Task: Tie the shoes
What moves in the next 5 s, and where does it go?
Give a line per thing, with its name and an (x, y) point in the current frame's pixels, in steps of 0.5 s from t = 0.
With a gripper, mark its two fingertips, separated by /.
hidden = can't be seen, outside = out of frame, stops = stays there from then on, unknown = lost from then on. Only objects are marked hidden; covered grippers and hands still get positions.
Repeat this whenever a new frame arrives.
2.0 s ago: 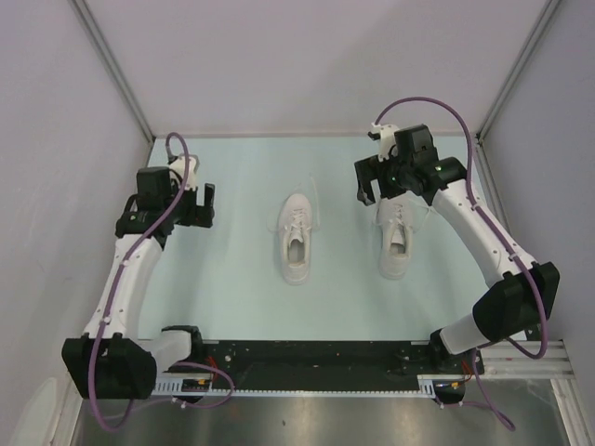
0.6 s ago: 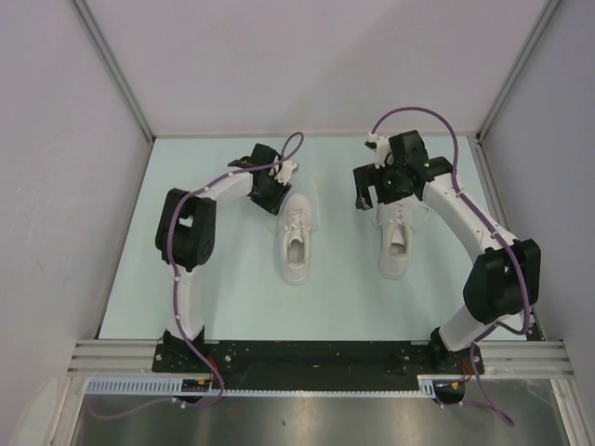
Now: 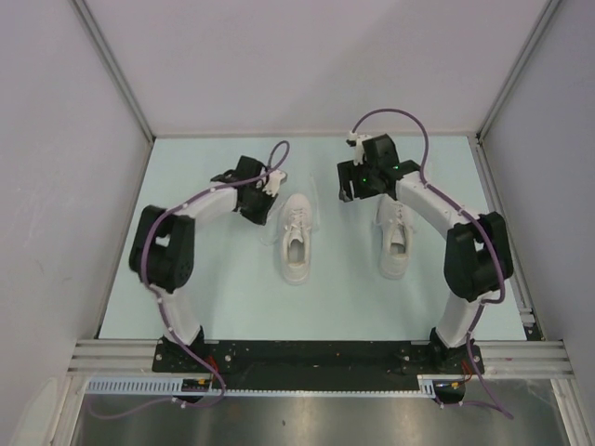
white shoelace: (295, 222) (291, 223) (292, 224) (293, 225) (291, 221) (283, 231) (278, 237) stops
robot's left gripper: (265, 222)/(265, 222) (257, 221)/(257, 221) (257, 221)/(257, 221) (250, 214)/(250, 214) (249, 236)/(249, 236) (249, 264)/(249, 264) (252, 279)/(252, 279) (251, 283)/(251, 283) (263, 249)/(263, 249) (262, 193)/(262, 193) (265, 204)/(265, 204)
robot's right gripper: (341, 197)/(360, 192) (318, 193)/(330, 189) (315, 201)/(320, 200) (333, 204)/(333, 204) (303, 182)/(303, 182) (251, 217)/(251, 217) (238, 245)/(238, 245) (231, 252)/(234, 248) (268, 187)/(277, 180) (289, 221)/(294, 207) (268, 263)/(266, 251)

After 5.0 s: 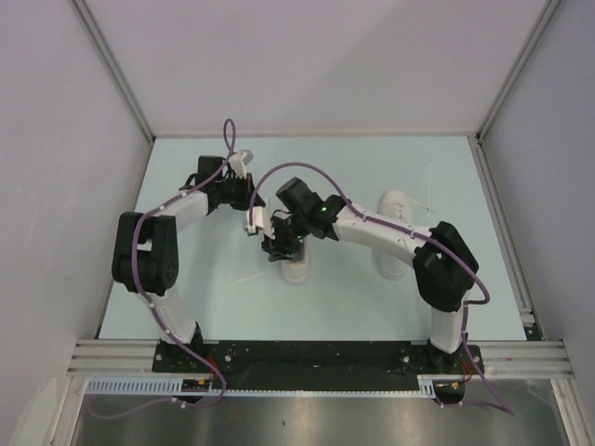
white shoelace: (279, 237) (279, 237) (279, 237) (281, 233) (286, 229) (290, 232) stops
robot's left gripper: (265, 204)/(265, 204) (265, 208)/(265, 208) (264, 208)/(264, 208) (264, 211)/(264, 211) (259, 227)/(259, 227) (257, 222)/(264, 231) (288, 231)/(292, 243) (295, 232)/(295, 232) (299, 236)/(299, 236) (300, 236)/(300, 236) (287, 203)/(290, 214)
robot's right gripper: (270, 260)/(268, 248) (262, 281)/(258, 271) (260, 278)/(258, 273) (259, 265)/(259, 265) (296, 228)/(296, 228) (305, 236)/(305, 236) (302, 232)/(302, 232) (302, 232)/(303, 231) (300, 235)/(304, 232) (299, 240)/(299, 240) (307, 233)/(307, 233)

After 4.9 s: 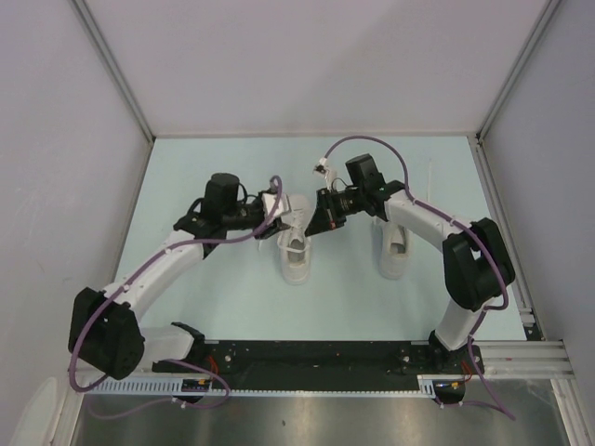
robot's left gripper: (288, 214)/(291, 226) (298, 209)/(300, 214) (301, 221)/(302, 224) (302, 226)/(302, 226) (298, 223)/(299, 225) (297, 224)/(297, 224) (297, 217)/(297, 217) (297, 217)/(297, 217) (296, 216)/(296, 216) (295, 223)/(295, 223) (288, 217)/(291, 220)
robot's right gripper: (305, 234)/(305, 234) (308, 228)/(308, 228) (311, 223)/(311, 223) (311, 223)/(311, 223) (312, 227)/(312, 227) (308, 229)/(308, 229) (302, 234)/(302, 234) (300, 230)/(300, 230) (299, 227)/(299, 227) stops

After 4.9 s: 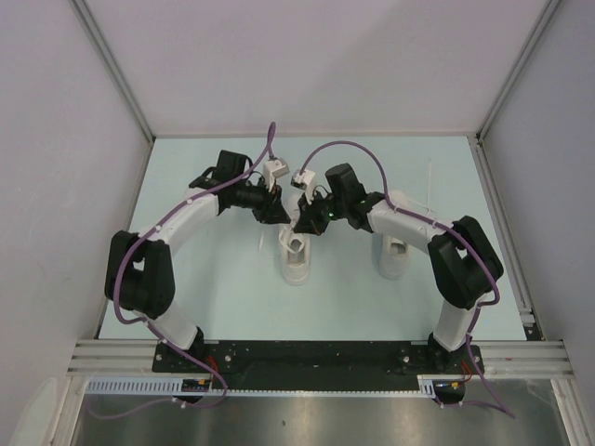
robot's left gripper: (289, 218)/(291, 220) (289, 217)/(293, 222) (293, 217)/(293, 217) (293, 209)/(293, 209) (292, 214)/(292, 214) (289, 226)/(289, 226) (291, 228)/(291, 228) stops
robot's right gripper: (295, 230)/(295, 230) (298, 230)/(298, 230) (297, 230)/(297, 230) (291, 225)/(291, 225) (294, 222)/(295, 222) (295, 227)/(298, 223) (303, 221)/(308, 217) (294, 220)/(299, 217) (291, 224)/(295, 222) (296, 217)/(296, 217) (299, 207)/(299, 207)

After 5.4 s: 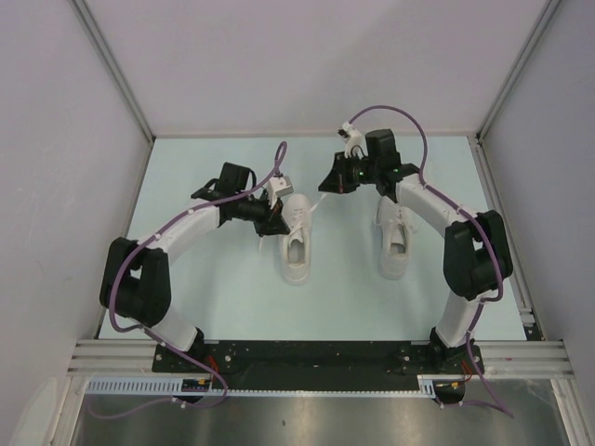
white shoelace: (292, 224) (292, 223) (293, 224) (293, 224) (289, 219) (291, 218) (298, 216) (308, 218) (309, 219) (306, 222) (302, 227)
robot's left gripper: (290, 231)/(290, 231) (265, 245)/(266, 255) (270, 254)/(268, 266) (266, 257)/(266, 257) (249, 204)/(249, 204) (231, 194)/(231, 194) (242, 193)/(242, 193) (312, 192)/(312, 192) (325, 215)/(325, 215) (264, 202)/(264, 202) (248, 242)/(248, 242)
robot's right gripper: (319, 189)/(319, 189) (321, 193)/(321, 193) (324, 193)/(324, 193) (325, 194)/(325, 194) (329, 195)/(329, 195) (344, 197)/(344, 197) (363, 208)/(363, 208) (353, 211)/(353, 211) (372, 203)/(372, 203) (370, 216)/(370, 216) (378, 220)/(378, 220)

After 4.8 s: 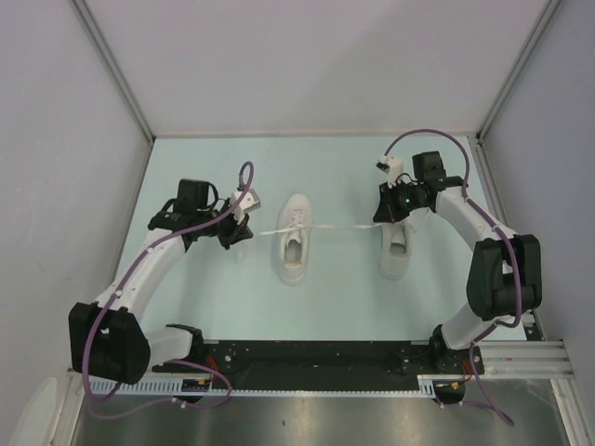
robot's left gripper: (252, 235)/(252, 235) (245, 239)/(245, 239) (241, 238)/(241, 238) (249, 251)/(249, 251) (244, 210)/(255, 226) (254, 238)/(258, 252) (268, 250)/(268, 258) (274, 248)/(273, 256) (275, 248)/(275, 248) (277, 228)/(277, 228) (289, 209)/(289, 209)
robot's right gripper: (375, 219)/(375, 219) (387, 212)/(387, 212) (395, 206)/(395, 206) (375, 210)/(376, 210) (358, 189)/(380, 171) (348, 197)/(367, 177) (359, 201)/(378, 184) (362, 202)/(381, 186) (364, 202)/(382, 187) (354, 212)/(369, 199) (342, 220)/(350, 212)

